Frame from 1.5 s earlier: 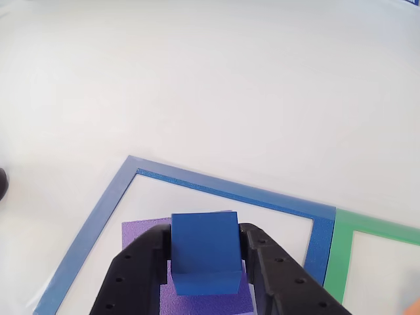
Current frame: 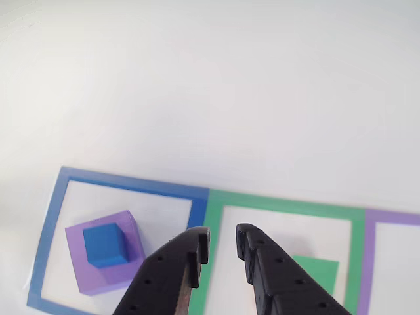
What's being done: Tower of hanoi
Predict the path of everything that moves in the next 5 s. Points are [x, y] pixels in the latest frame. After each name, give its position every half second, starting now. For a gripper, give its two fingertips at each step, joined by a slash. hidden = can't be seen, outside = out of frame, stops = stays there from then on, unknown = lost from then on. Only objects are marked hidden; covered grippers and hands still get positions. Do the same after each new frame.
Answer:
small blue cube: [106, 245] [70, 213] [33, 181] hidden hidden hidden hidden hidden hidden [13, 204] [24, 175]
green cube: [311, 282] [240, 222] [169, 161] [159, 211] [156, 233] [157, 236] [169, 242] [187, 237] [191, 236] stops
orange cube: [292, 303] [231, 239] [169, 175] [160, 229] [157, 257] [159, 268] [171, 283] [194, 274] [187, 271] [161, 199] [121, 164]
black robot gripper: [204, 229]/[243, 226] [195, 228]/[243, 226] [185, 228]/[243, 226] [98, 232]/[243, 226] [55, 235]/[243, 226] [41, 237]/[243, 226] [87, 230]/[243, 226] [129, 227]/[244, 226] [138, 226]/[245, 226] stops

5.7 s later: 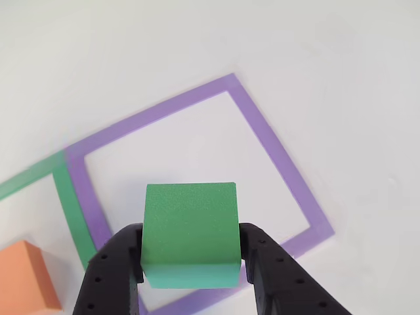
small blue cube: hidden hidden hidden hidden hidden [54, 147] [130, 92] [136, 136] [148, 187] [172, 237] [192, 262]
green cube: [191, 236] [191, 236] [187, 241] [183, 247] [235, 239] [328, 139] [395, 159] hidden hidden hidden hidden
orange cube: [20, 282] [0, 314] hidden hidden hidden [195, 146] [280, 130] [335, 205] [384, 274] [414, 307] hidden
black robot gripper: [138, 226]/[245, 226] [138, 226]/[245, 226] [106, 229]/[244, 226] [74, 232]/[243, 226] [129, 231]/[243, 226] [205, 229]/[243, 226] [182, 228]/[243, 226] [106, 230]/[243, 226] [68, 232]/[243, 226] [66, 233]/[243, 226] [98, 229]/[244, 226]

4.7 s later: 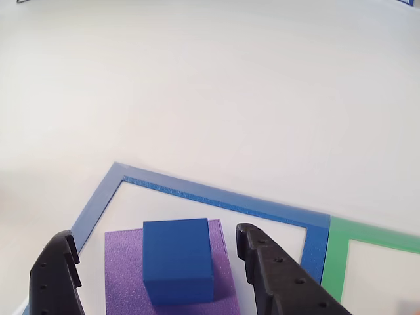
small blue cube: [178, 261] [201, 263] [207, 262] [207, 262] [207, 262] [207, 262] [207, 262] [207, 262] [207, 262] [207, 262] [209, 270]
green cube: hidden hidden hidden hidden [335, 146] [268, 140] [219, 157] [195, 215] [183, 291] [199, 293] [211, 297]
orange cube: [419, 314] hidden hidden [351, 314] [241, 177] [152, 164] [99, 205] [51, 262] [0, 314] hidden hidden
black robot gripper: [66, 232]/[243, 226] [119, 227]/[244, 226] [164, 226]/[246, 226] [164, 226]/[246, 226] [164, 226]/[246, 226] [164, 226]/[246, 226] [164, 226]/[246, 226] [164, 226]/[246, 226] [164, 226]/[246, 226] [164, 226]/[246, 226] [150, 227]/[245, 226]

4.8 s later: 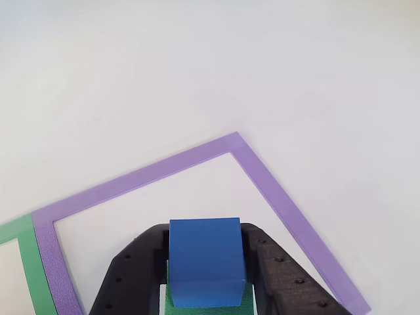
small blue cube: [207, 262] [213, 282] [219, 301] [260, 272] [311, 231] [352, 210] [381, 208] [411, 195] [419, 188] hidden hidden
green cube: [209, 294] [214, 302] [220, 310] [258, 281] [305, 243] [342, 228] [368, 234] [396, 226] [414, 219] [419, 212] [391, 244]
orange cube: hidden hidden hidden hidden hidden [147, 258] [132, 274] [125, 270] [138, 263] [169, 250] [181, 245]
black robot gripper: [164, 226]/[246, 226] [129, 228]/[245, 226] [94, 229]/[243, 226] [78, 231]/[243, 226] [67, 233]/[243, 226] [57, 234]/[243, 226] [42, 238]/[243, 226] [27, 241]/[243, 226] [50, 236]/[243, 226] [94, 229]/[244, 226] [114, 227]/[245, 226]

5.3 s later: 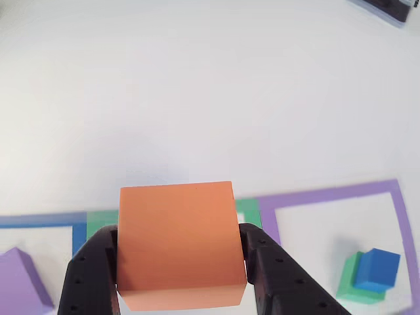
small blue cube: [377, 270] [359, 149] hidden hidden hidden hidden hidden [419, 274] [336, 183] [227, 120] [188, 156]
green cube: [362, 279] [350, 156] hidden hidden hidden hidden hidden [412, 278] [329, 189] [228, 128] [192, 167]
orange cube: [181, 245] [181, 245] [181, 245] [181, 245] [181, 245] [181, 246] [163, 241] [140, 235] [75, 200] [17, 211] hidden
black robot gripper: [114, 227]/[245, 226] [114, 227]/[245, 226] [114, 227]/[245, 226] [114, 227]/[245, 226] [114, 227]/[245, 226] [112, 227]/[244, 226] [139, 227]/[244, 226] [172, 228]/[243, 226] [202, 229]/[243, 226] [184, 227]/[243, 226] [122, 231]/[243, 226]

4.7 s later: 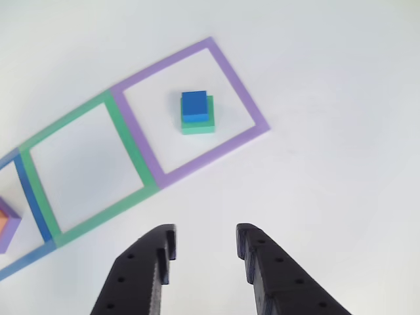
small blue cube: [195, 107] [184, 189] [173, 262] [166, 268] [176, 260] [201, 259] [207, 258] stops
green cube: [198, 115] [189, 202] [180, 281] [175, 292] [185, 287] [210, 286] [235, 289] [270, 255] [313, 155] [367, 119] [419, 186]
orange cube: [0, 220] hidden hidden hidden hidden hidden hidden hidden hidden [40, 106] [0, 156]
black robot gripper: [170, 226]/[243, 226] [91, 235]/[243, 226] [26, 242]/[243, 226] [25, 242]/[243, 226] [57, 234]/[243, 226] [129, 228]/[244, 226] [161, 226]/[245, 226] [165, 226]/[245, 226] stops

